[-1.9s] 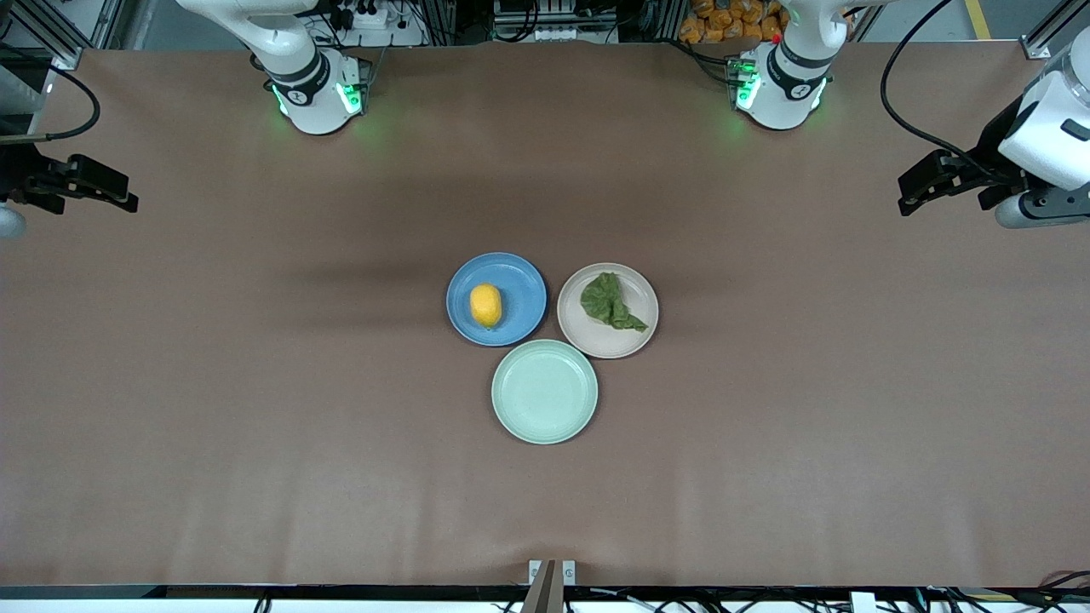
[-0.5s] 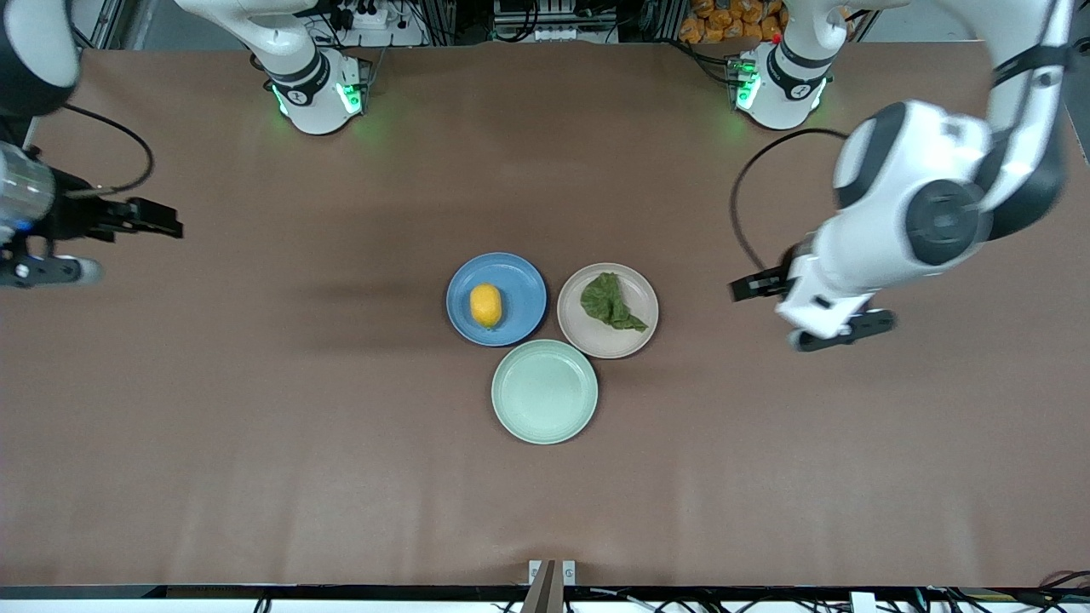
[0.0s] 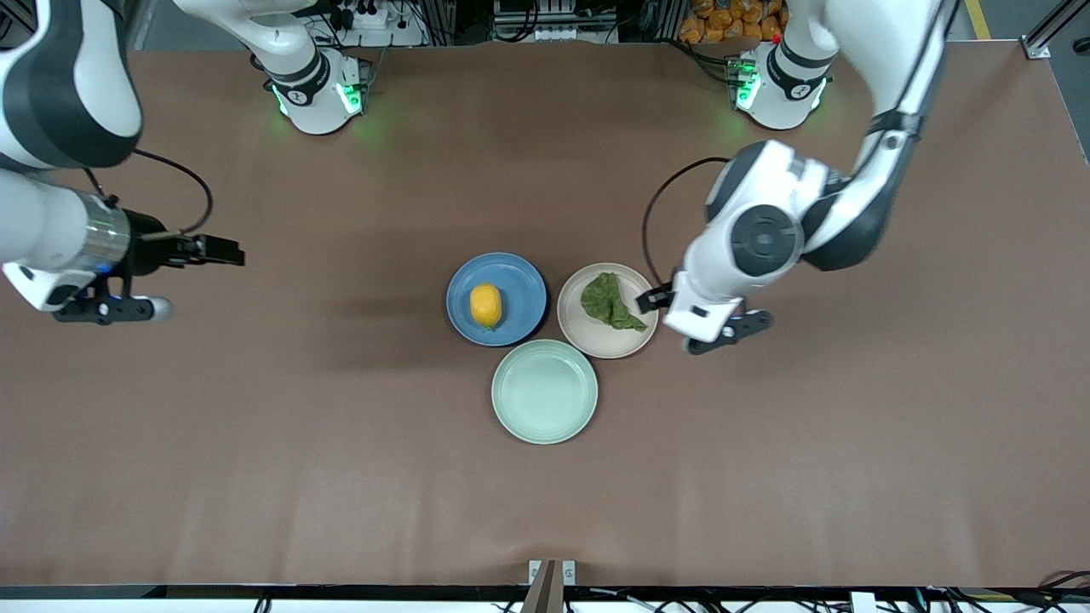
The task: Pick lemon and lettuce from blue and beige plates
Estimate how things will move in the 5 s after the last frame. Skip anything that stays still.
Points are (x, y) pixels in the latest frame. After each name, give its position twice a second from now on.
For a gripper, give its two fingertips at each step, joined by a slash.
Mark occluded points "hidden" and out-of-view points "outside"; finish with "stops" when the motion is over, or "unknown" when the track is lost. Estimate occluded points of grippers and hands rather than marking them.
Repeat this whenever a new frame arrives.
yellow lemon: (485, 305) (485, 305) (485, 305) (485, 305) (485, 305) (485, 306) (484, 306) (480, 307) (430, 312) (369, 316) (283, 323)
green lettuce leaf: (610, 301) (610, 301) hidden hidden hidden hidden (695, 315) (805, 334) (800, 344) (797, 352) (797, 352)
robot's left gripper: (650, 305)/(697, 286) (604, 305)/(646, 286) (585, 309)/(621, 291) (595, 309)/(620, 298) (604, 307)/(606, 306) (603, 313)/(605, 312) (694, 328)/(696, 327) (807, 344)/(809, 343) (796, 349)/(799, 347) (805, 367)/(835, 351) (839, 365)/(891, 348)
robot's right gripper: (188, 261)/(243, 259) (272, 281)/(324, 285) (363, 300)/(411, 306) (432, 305)/(477, 314) (454, 303)/(498, 311) (463, 304)/(506, 312) (466, 307)/(502, 314) (471, 307)/(498, 311) (433, 309)/(463, 311) (353, 320)/(385, 319) (270, 332)/(303, 329)

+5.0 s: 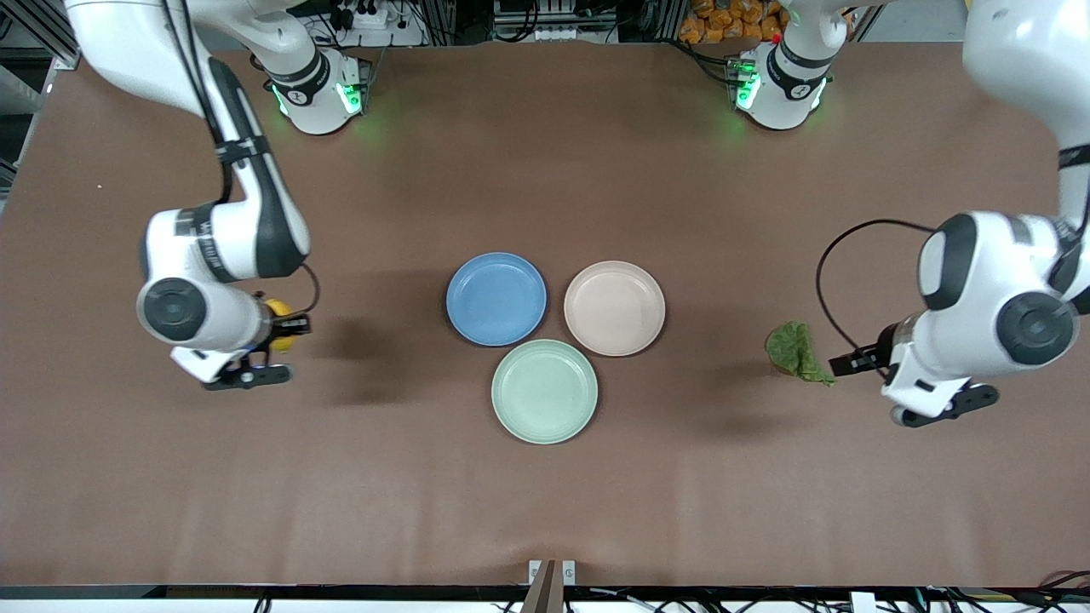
yellow lemon: (278, 324) (242, 329) (255, 335) (268, 341) stops
robot's left gripper: (842, 364)/(895, 347) (879, 320)/(942, 304) (894, 273)/(965, 263) (899, 236)/(972, 229) (907, 229)/(979, 225) (909, 233)/(982, 228) stops
robot's right gripper: (265, 333)/(297, 330) (233, 337)/(264, 334) (245, 344)/(275, 341) (261, 350)/(289, 348) (259, 351)/(298, 348) (249, 353)/(296, 347) (218, 345)/(268, 339) (167, 297)/(219, 293) (118, 253)/(174, 247) (103, 232)/(160, 225) (68, 207)/(129, 202)

